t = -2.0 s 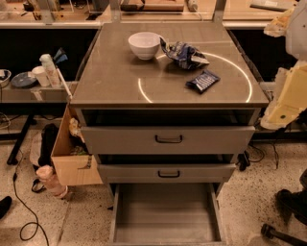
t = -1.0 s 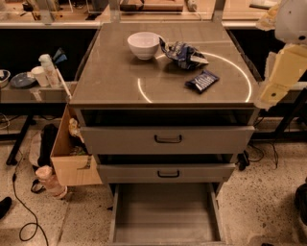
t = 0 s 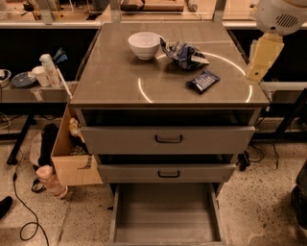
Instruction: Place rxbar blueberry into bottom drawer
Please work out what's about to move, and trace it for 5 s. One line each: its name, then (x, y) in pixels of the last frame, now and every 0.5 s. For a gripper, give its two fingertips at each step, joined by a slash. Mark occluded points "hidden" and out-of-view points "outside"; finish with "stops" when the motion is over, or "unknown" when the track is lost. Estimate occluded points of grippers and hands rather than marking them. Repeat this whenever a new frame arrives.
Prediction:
robot gripper with yellow fingers: (250, 83)/(251, 16) (247, 79)/(250, 15) (243, 74)/(245, 17) (237, 71)/(237, 19) (231, 66)/(231, 20) (229, 69)/(228, 23) (227, 72)/(225, 25) (222, 75)/(220, 31) (217, 76)/(214, 32) (217, 79)/(215, 34) (215, 81)/(213, 37)

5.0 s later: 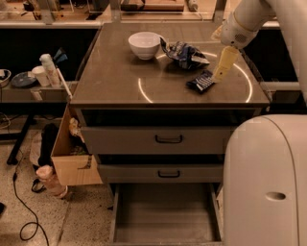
robot gripper with yellow fingers: (215, 81)/(213, 37) (215, 84)/(211, 41) (214, 88)/(210, 46) (214, 93)/(209, 51) (213, 102)/(209, 59) (209, 99)/(204, 57) (207, 98)/(203, 57) (204, 94)/(201, 66) (202, 91)/(200, 71) stops

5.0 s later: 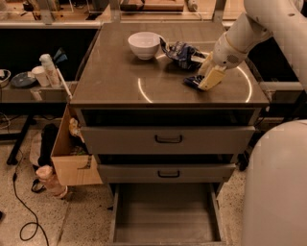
blue rxbar snack bar: (202, 81) (202, 77) (203, 74) stops
robot gripper with yellow fingers: (201, 88)/(200, 73) (199, 83)/(197, 74) (198, 76)/(197, 72) (198, 75)/(197, 68) (200, 80)/(197, 61) (201, 84)/(197, 54) (203, 85)/(199, 38) (201, 82)/(198, 44) (197, 74)/(195, 59) (196, 69)/(195, 63) (196, 67)/(195, 64)

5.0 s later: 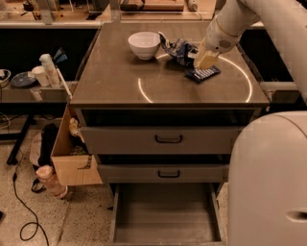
robot gripper with yellow fingers: (196, 67)/(195, 64) (199, 79)/(196, 51) (203, 86)/(199, 38) (202, 87)/(199, 41) (202, 90)/(200, 45) (201, 92)/(200, 49) (200, 91)/(199, 54) (198, 85)/(197, 64) (198, 81)/(197, 67) (198, 80)/(197, 67) (200, 74)/(199, 64)

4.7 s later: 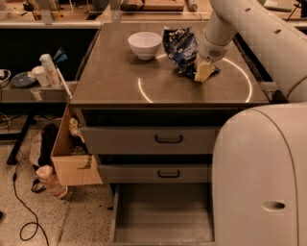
blue rxbar snack bar: (202, 72) (205, 67) (206, 64) (207, 62) (208, 59) (208, 56) (211, 59) (216, 66) (221, 74) (222, 78) (223, 82)
robot gripper with yellow fingers: (198, 80)/(197, 67) (201, 72)/(200, 63) (203, 66)/(201, 60) (204, 61)/(203, 57) (206, 57)/(204, 53) (205, 53)/(204, 49) (209, 56)/(207, 52) (215, 64)/(213, 59) (219, 71)/(217, 66) (222, 75)/(220, 68) (224, 78)/(222, 70)

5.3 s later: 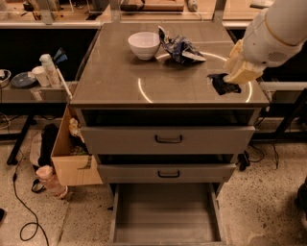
blue rxbar snack bar: (224, 84) (221, 88) (220, 98) (218, 111) (218, 122) (219, 133) (219, 143) (219, 153) (216, 159) (213, 162) (214, 163)
robot gripper with yellow fingers: (226, 80)/(224, 71) (225, 85)/(223, 74) (224, 94)/(222, 84) (222, 107)/(219, 97) (220, 118)/(217, 110) (220, 131)/(217, 122) (220, 142)/(217, 133) (220, 152)/(217, 143) (215, 160)/(213, 152) (211, 163)/(209, 155) (213, 165)/(211, 157)

